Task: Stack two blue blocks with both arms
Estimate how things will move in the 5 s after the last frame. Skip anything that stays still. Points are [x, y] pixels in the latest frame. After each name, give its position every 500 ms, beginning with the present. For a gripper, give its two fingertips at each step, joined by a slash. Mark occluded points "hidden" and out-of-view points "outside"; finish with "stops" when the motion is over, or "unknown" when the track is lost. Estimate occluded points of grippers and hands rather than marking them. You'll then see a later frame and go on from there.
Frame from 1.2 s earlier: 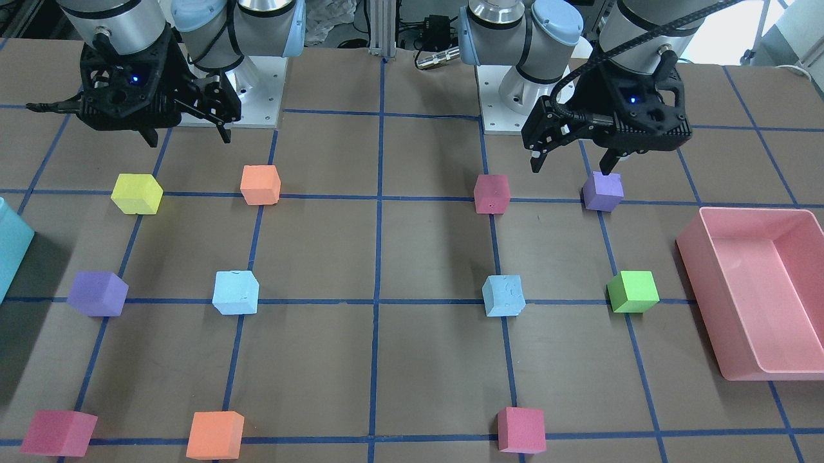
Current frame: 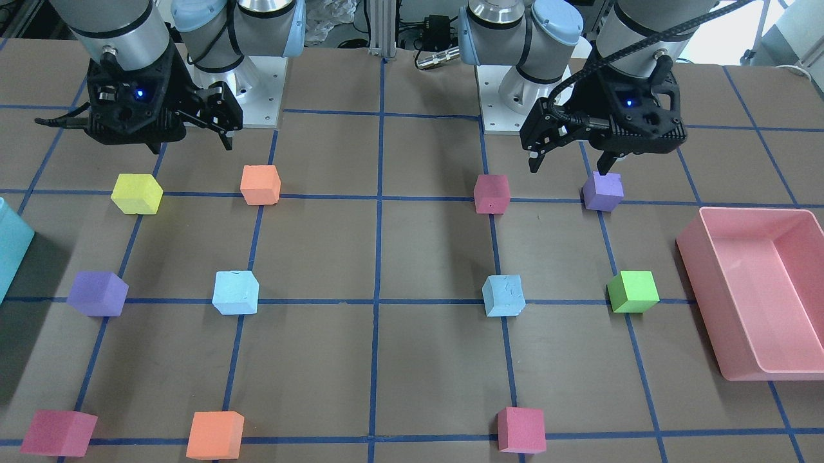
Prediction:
light blue block: [236, 292] [236, 292] [236, 292] [240, 293] [258, 299] [276, 305] [328, 307] [367, 306] stops
robot's left gripper: [596, 172]/[534, 169] [595, 172]/[533, 170] [592, 176]/[530, 173] [569, 212]/[514, 210] [545, 261]/[497, 260] [535, 285]/[488, 284] [526, 294]/[481, 293] [519, 302]/[486, 301] [516, 302]/[493, 301] stops
robot's right gripper: [228, 148]/[162, 151] [238, 214]/[178, 219] [250, 281]/[197, 286] [263, 282]/[214, 287] [259, 288]/[223, 293] [277, 299]/[246, 303] [353, 307]/[322, 308] [385, 309]/[356, 310] [391, 302]/[364, 304] [392, 297]/[356, 298] [386, 293]/[338, 291]

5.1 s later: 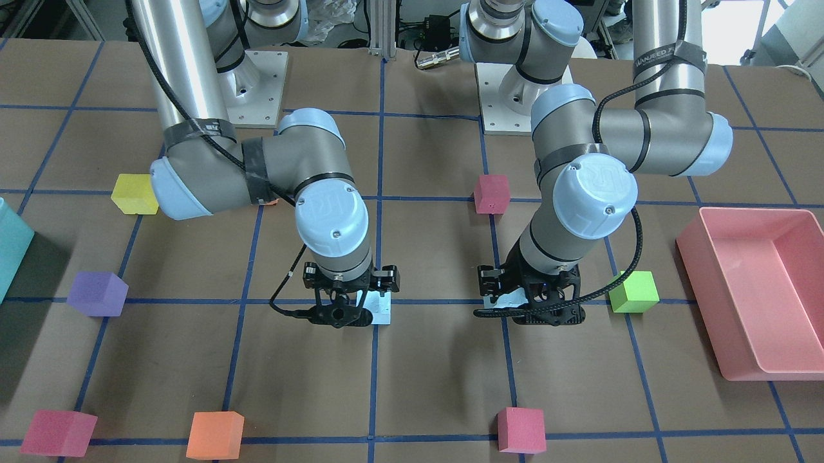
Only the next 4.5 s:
light blue block: [506, 292] hidden hidden hidden hidden hidden hidden [371, 288] stops
robot's left gripper: [518, 298]/[492, 299] [460, 288]/[432, 290] [397, 296]/[370, 297] [385, 297]/[359, 297] [391, 296]/[353, 297] [397, 295]/[344, 295] [501, 261]/[441, 254] [581, 173]/[518, 168] [617, 160]/[554, 159] [617, 163]/[554, 164]
robot's right gripper: [380, 292]/[331, 289] [295, 269]/[238, 263] [222, 204]/[159, 202] [202, 186]/[136, 183] [206, 167]/[140, 164] [214, 158]/[147, 156] [221, 155]/[154, 154] stops

